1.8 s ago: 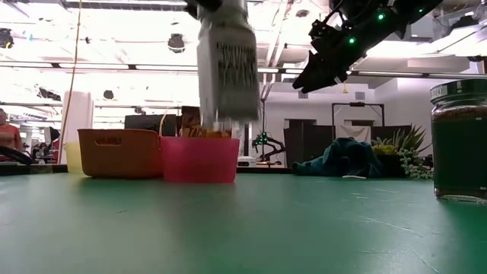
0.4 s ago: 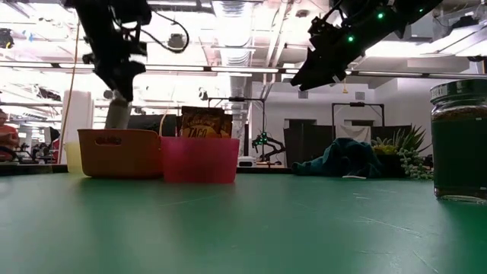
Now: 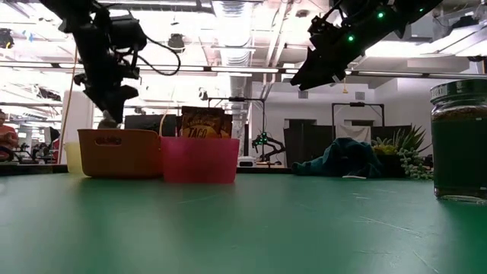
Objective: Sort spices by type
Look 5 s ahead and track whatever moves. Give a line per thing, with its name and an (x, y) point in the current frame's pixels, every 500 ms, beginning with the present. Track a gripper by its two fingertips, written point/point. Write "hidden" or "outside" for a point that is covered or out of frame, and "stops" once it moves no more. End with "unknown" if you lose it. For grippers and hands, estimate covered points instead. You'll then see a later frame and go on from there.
pale spice jar with white label: (105, 137) (101, 148) stops
glass spice jar with green label: (463, 140) (463, 140) (463, 140) (463, 140) (463, 140) (463, 140) (463, 140) (463, 140) (393, 125) (322, 93) (268, 68)
robot's left gripper: (111, 115)/(120, 120) (104, 126)/(115, 133) (127, 100)/(138, 105) (159, 58)/(158, 50) (177, 63)/(177, 57) (177, 63)/(178, 57) (175, 66)/(176, 60) (175, 67)/(175, 61) (188, 63)/(181, 52) (222, 81)/(218, 69) (248, 73)/(248, 61)
robot's right gripper: (290, 82)/(299, 88) (290, 82)/(299, 87) (290, 82)/(299, 87) (299, 72)/(307, 79) (349, 67)/(349, 83) (447, 78)/(435, 92) (468, 96)/(458, 103) (463, 124)/(454, 127) (382, 110)/(380, 115) (296, 64)/(298, 72) (267, 45)/(270, 57)

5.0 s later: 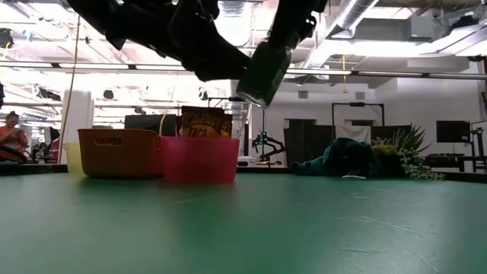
glass spice jar with green label: (268, 68) (269, 55) (256, 49) (241, 53) (231, 44) (231, 46) (221, 25) (220, 11) (225, 11) (228, 18) (228, 17)
robot's left gripper: (248, 73)/(248, 61) (249, 72)/(248, 60) (239, 61)/(232, 41) (245, 48)/(239, 28) (243, 47)/(239, 34) (242, 49)/(239, 40) (227, 23)/(224, 13) outside (232, 3)/outside outside outside
robot's right gripper: (267, 45)/(270, 57) (247, 29)/(252, 44) (240, 22)/(243, 35) (226, 22)/(230, 35) (217, 14)/(222, 27) (221, 4)/(227, 24) (244, 44)/(251, 55) (218, 37)/(228, 46) (220, 35)/(226, 41) (226, 45)/(234, 52) (223, 40)/(230, 47)

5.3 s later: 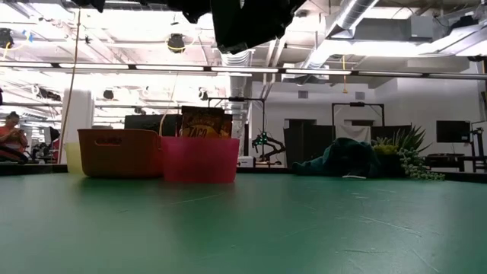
glass spice jar with green label: (228, 17) (225, 25) (199, 55) (186, 100) (183, 119) (179, 133) (176, 147) stops
robot's left gripper: outside (234, 7)/outside (205, 42)/(208, 38) (186, 93)/(194, 92) (185, 126)/(194, 125) (177, 139)/(187, 140) (177, 141)/(189, 142) (175, 115)/(189, 115) (173, 83)/(176, 76) (158, 90)/(157, 81) (145, 97)/(143, 90)
robot's right gripper: (223, 39)/(229, 46) (225, 32)/(233, 43) (275, 30)/(282, 37) (272, 39)/(283, 47) (263, 23)/(274, 34) (263, 14)/(272, 26) (263, 14)/(272, 27) (266, 17)/(275, 29) (298, 51)/(308, 63) (319, 58)/(327, 71) (348, 53)/(354, 69)

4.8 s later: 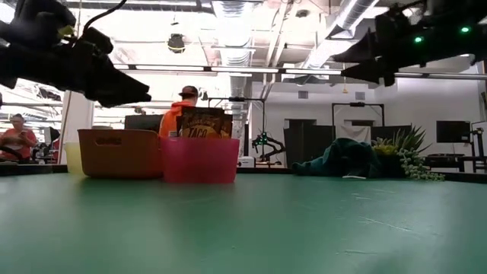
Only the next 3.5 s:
robot's left gripper: (149, 95)/(148, 88) (140, 92)/(138, 85) (135, 89)/(129, 81) (135, 93)/(129, 84) stops
robot's right gripper: (335, 57)/(342, 71) (369, 58)/(374, 74) (373, 69)/(377, 86) (374, 72)/(377, 94) stops

